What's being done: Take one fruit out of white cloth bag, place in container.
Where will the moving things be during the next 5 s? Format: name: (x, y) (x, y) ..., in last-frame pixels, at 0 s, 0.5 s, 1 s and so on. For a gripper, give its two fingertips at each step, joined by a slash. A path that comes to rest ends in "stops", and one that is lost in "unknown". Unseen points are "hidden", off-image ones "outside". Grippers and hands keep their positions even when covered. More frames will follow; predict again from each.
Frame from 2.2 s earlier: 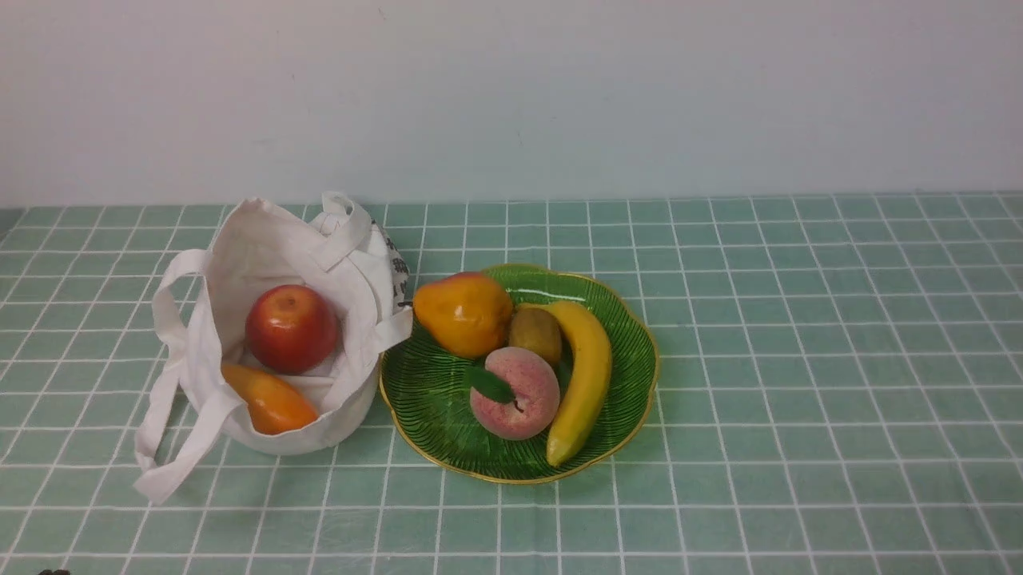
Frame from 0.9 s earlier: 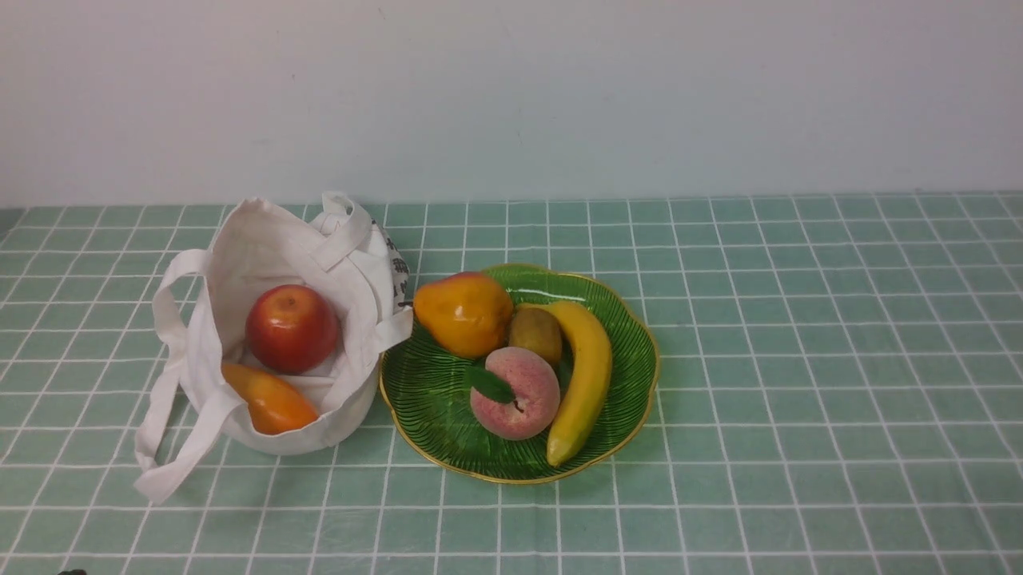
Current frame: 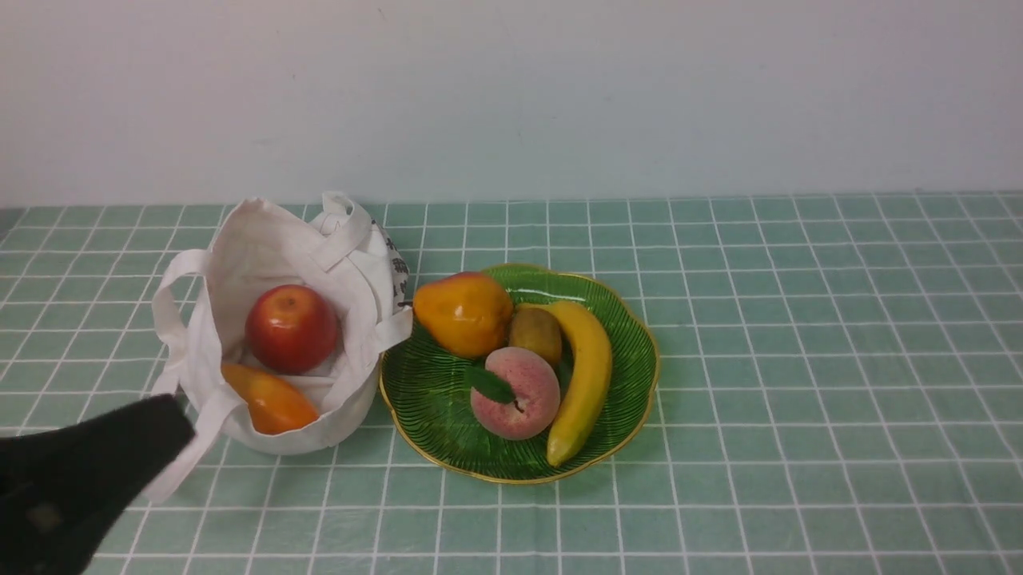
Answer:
red apple: (291, 329) (291, 329) (291, 329) (291, 329) (291, 328) (291, 327) (294, 296) (365, 287) (538, 310) (561, 338) (545, 363)
pink peach with leaf: (513, 393) (513, 393) (513, 393) (513, 393) (513, 393) (513, 393) (513, 393) (513, 393) (513, 393) (492, 395) (456, 398)
robot's left gripper: (156, 413)/(156, 413) (306, 375)/(306, 375) (285, 323)/(301, 325) (274, 282)/(331, 296) (265, 298)/(334, 325) (270, 300)/(326, 329) (228, 281)/(296, 302) (330, 258)/(402, 250) (503, 282)/(568, 273) (518, 310)/(579, 310) (498, 273)/(570, 283)

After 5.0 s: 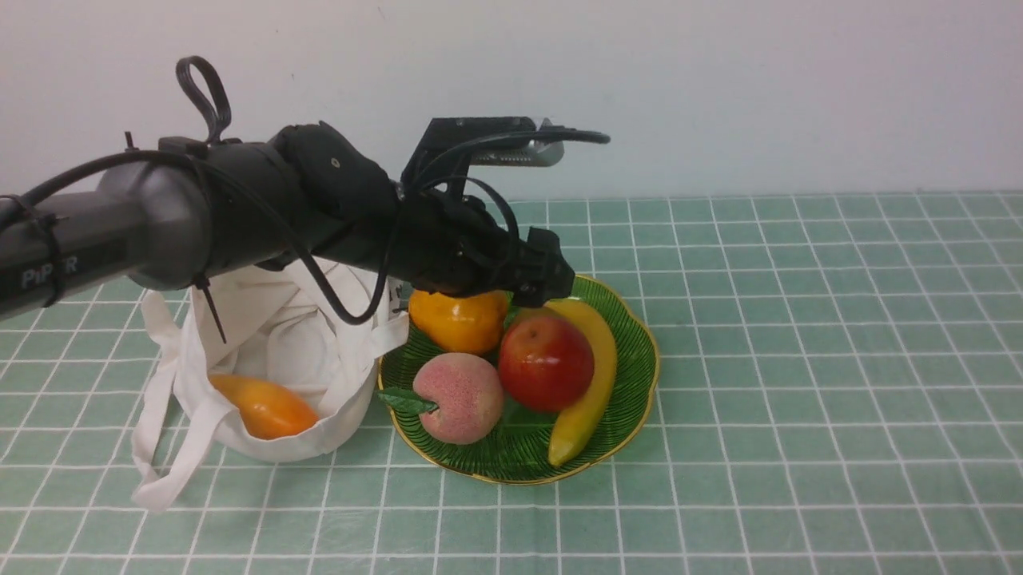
robot's left gripper: (498, 273)/(570, 283) (386, 219)/(397, 219) (210, 332)/(210, 332) (105, 476)/(105, 476) (40, 546)/(40, 546) (61, 548)/(61, 548) outside stops

